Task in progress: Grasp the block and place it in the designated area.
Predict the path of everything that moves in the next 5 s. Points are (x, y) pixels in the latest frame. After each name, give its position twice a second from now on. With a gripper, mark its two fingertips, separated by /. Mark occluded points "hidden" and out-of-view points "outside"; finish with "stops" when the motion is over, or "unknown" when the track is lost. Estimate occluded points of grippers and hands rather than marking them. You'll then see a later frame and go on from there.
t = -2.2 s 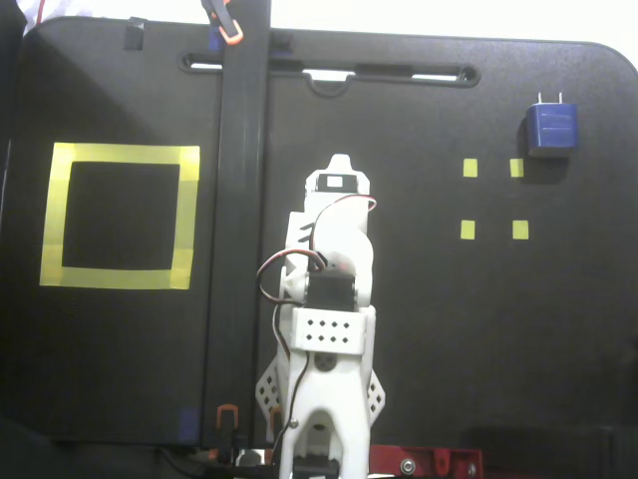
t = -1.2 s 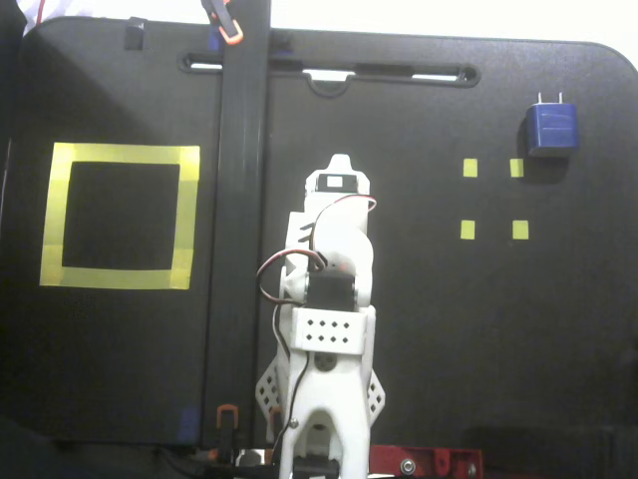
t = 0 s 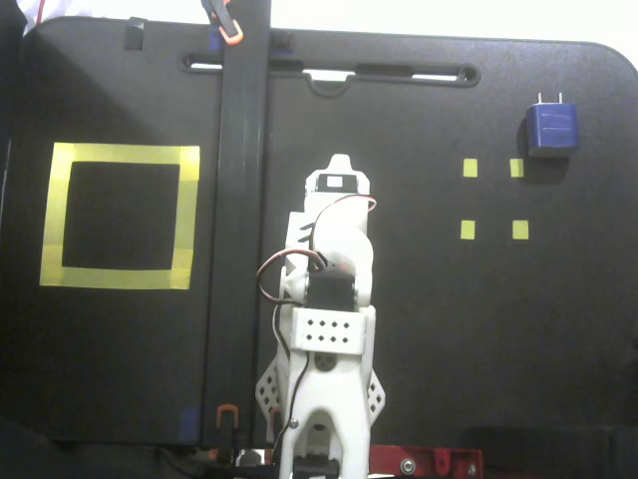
gripper: (341, 158)/(341, 158) (341, 158)/(341, 158) (345, 121)/(345, 121) (353, 62)/(353, 62) (362, 62)/(362, 62) (450, 92)/(450, 92) (532, 146)/(532, 146) (533, 144)/(533, 144) (574, 87)/(574, 87) (607, 55)/(607, 55) (586, 87)/(586, 87)

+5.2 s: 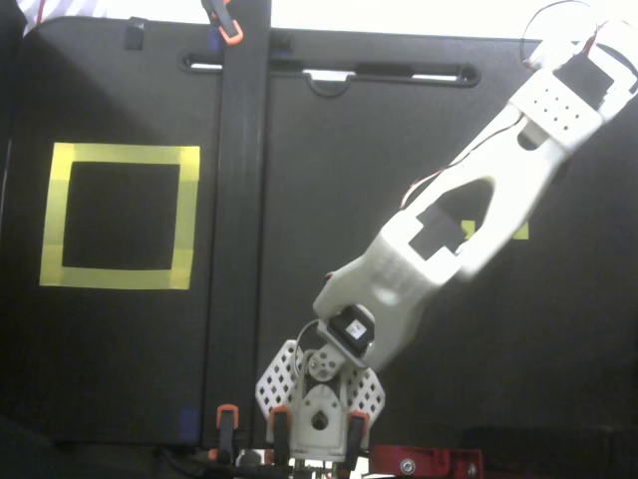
gripper: (581, 106)/(581, 106) (587, 106)/(587, 106) (590, 117)/(590, 117) (597, 112)/(597, 112) (598, 107)/(598, 107) (596, 115)/(555, 118) (605, 108)/(515, 112) (598, 117)/(511, 116) (596, 127)/(513, 123) (594, 132)/(514, 124) (591, 134)/(511, 125)

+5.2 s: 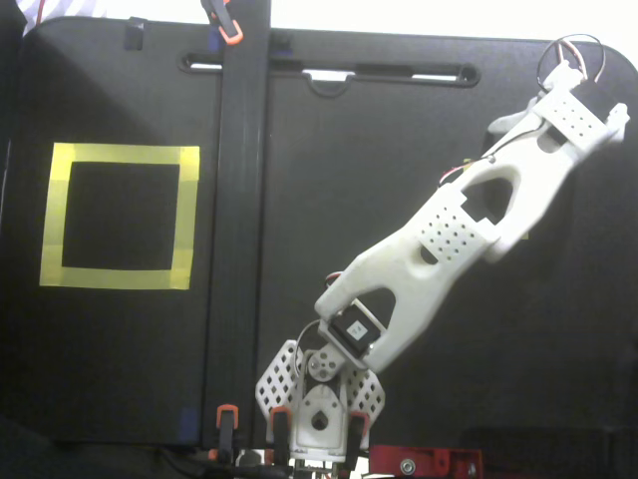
blue USB wall charger: hidden hidden hidden hidden hidden hidden hidden (538, 123) (529, 122) (496, 126) (449, 144)
gripper: (587, 132)/(508, 124) (586, 131)/(506, 123) (587, 129)/(521, 122) (584, 132)/(539, 127) (578, 139)/(533, 133) (578, 137)/(533, 131) (572, 136)/(525, 127) (566, 130)/(516, 121) (565, 130)/(514, 120) (521, 130)/(470, 121) (470, 150)/(420, 141)

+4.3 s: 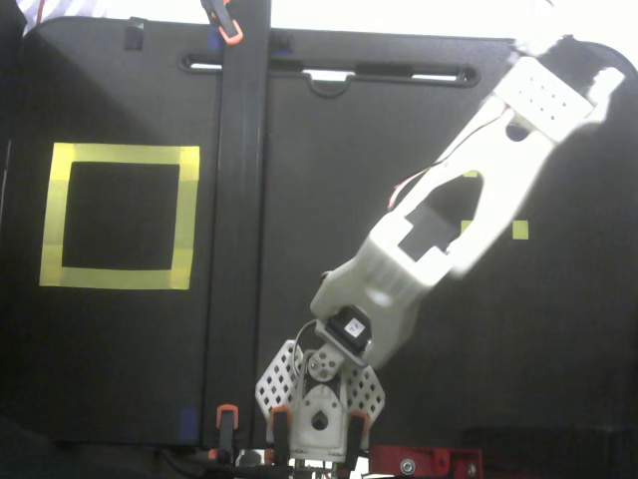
blue USB wall charger: (520, 120) (460, 136) (433, 158) (373, 140) (266, 132) (167, 172) (141, 194) (136, 201) (137, 210) stops
gripper: (548, 125)/(497, 115) (486, 140)/(435, 132) (455, 163)/(405, 156) (407, 134)/(358, 125) (285, 123)/(236, 116) (193, 163)/(143, 159) (172, 179)/(121, 175) (161, 183)/(113, 177) (163, 199)/(119, 195) (162, 200)/(118, 196) (166, 203)/(84, 199)

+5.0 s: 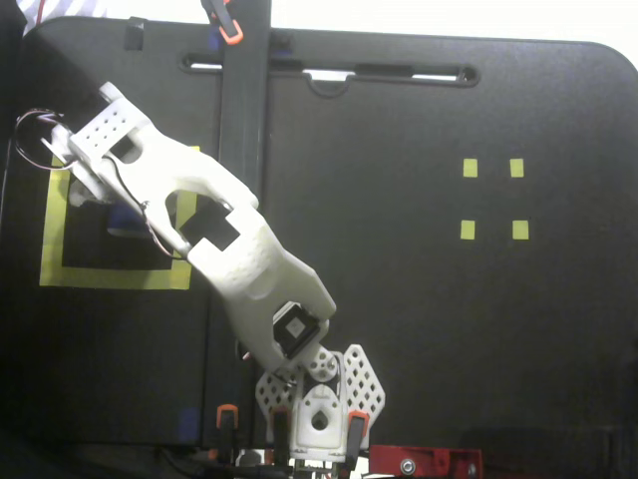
gripper: (166, 203)/(84, 199) (164, 189)/(76, 184) (171, 181)/(76, 174) (173, 177)/(129, 173) (172, 176)/(172, 176) (172, 169)/(172, 169) (193, 150)/(193, 150) (306, 100)/(306, 100) (357, 87)/(357, 87) (365, 46)/(365, 46) (360, 67)/(360, 67)

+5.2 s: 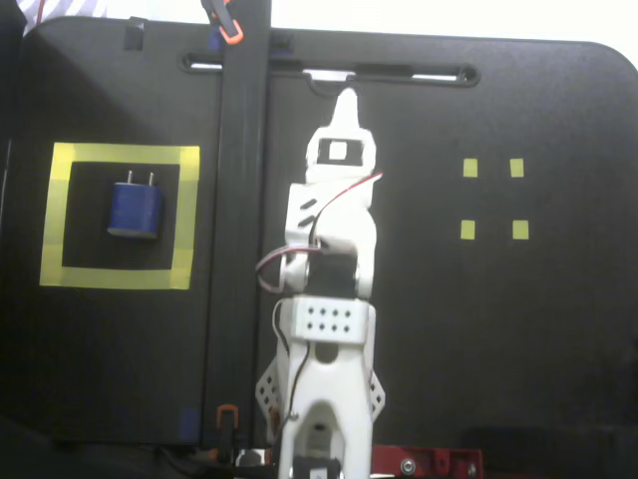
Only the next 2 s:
gripper: (350, 86)/(350, 86) (329, 134)/(329, 134) (327, 158)/(327, 158) stops

